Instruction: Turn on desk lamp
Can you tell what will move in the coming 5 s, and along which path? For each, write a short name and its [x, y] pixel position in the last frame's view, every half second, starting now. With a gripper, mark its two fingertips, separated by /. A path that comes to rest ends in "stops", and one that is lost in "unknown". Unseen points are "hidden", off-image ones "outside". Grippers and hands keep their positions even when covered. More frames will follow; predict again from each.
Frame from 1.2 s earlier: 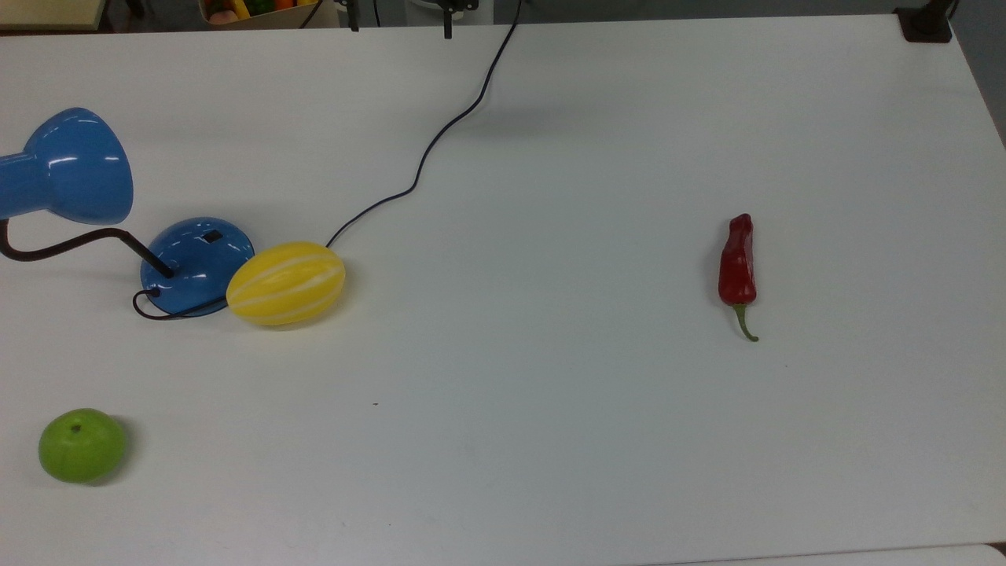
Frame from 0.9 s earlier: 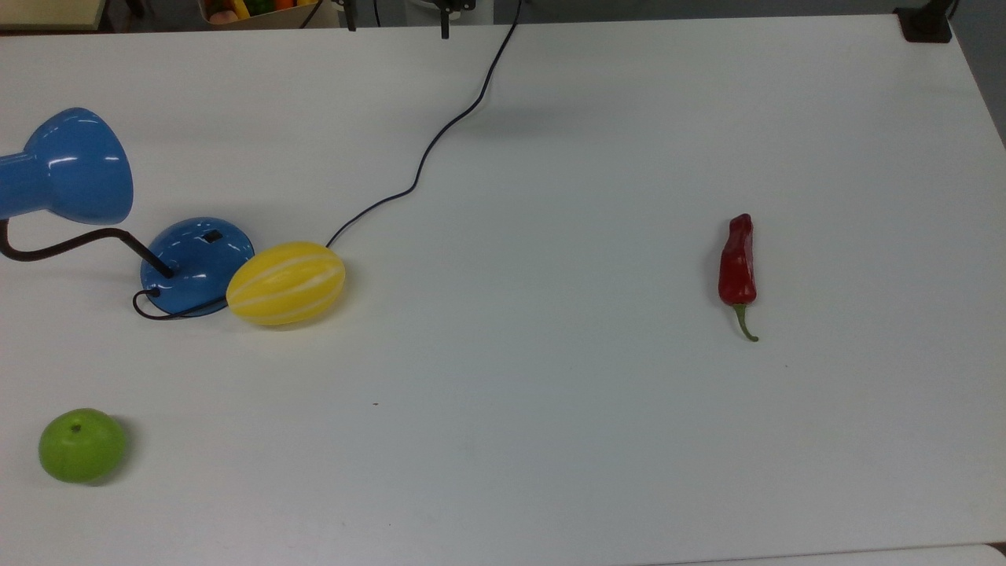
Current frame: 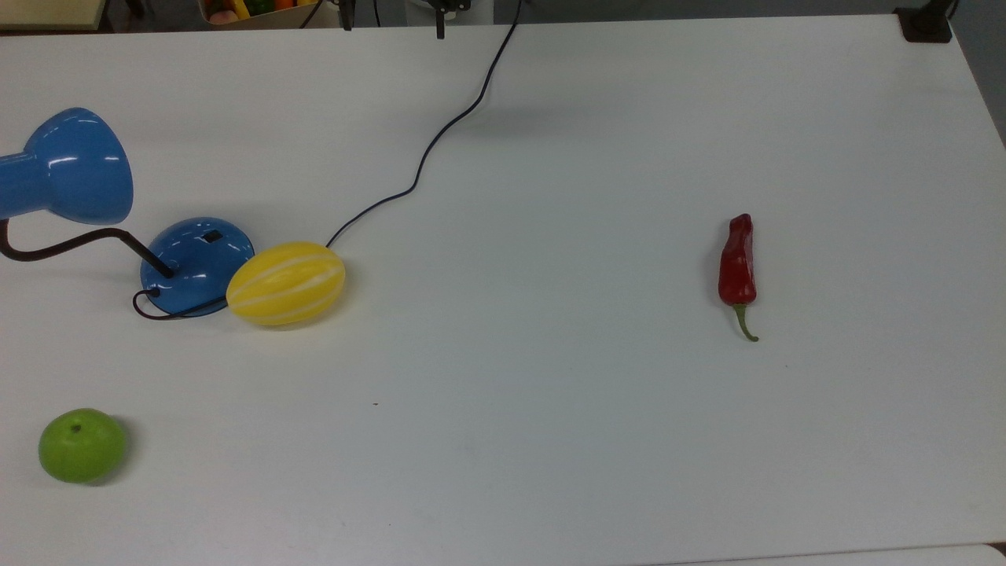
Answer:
gripper: [352, 23]/[436, 30] [374, 33]/[415, 36] [393, 35]/[394, 36] [356, 41]/[357, 41] [307, 106]/[308, 107] [256, 171]/[257, 171] [217, 214]/[217, 214] [206, 231]/[207, 231] [207, 236]/[207, 236] stops

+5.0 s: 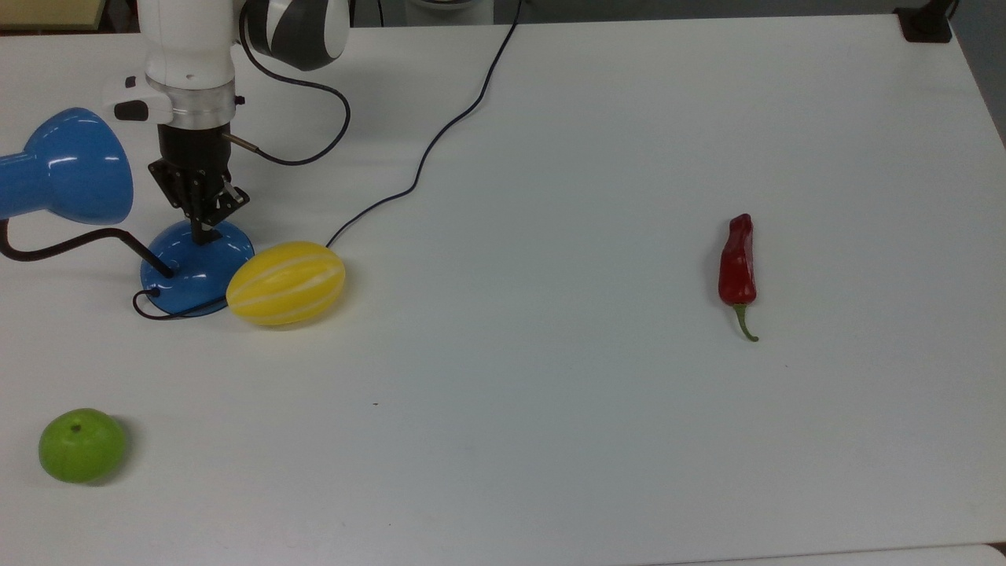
gripper: [203, 240]/[204, 241] [200, 239]/[201, 240] [205, 238]/[205, 238] [208, 237]/[208, 237] [208, 237]/[208, 237] [200, 237]/[201, 237] [194, 245]/[194, 245] [202, 232]/[203, 233] [283, 182]/[284, 182] [382, 94]/[383, 94] [383, 25]/[387, 25]

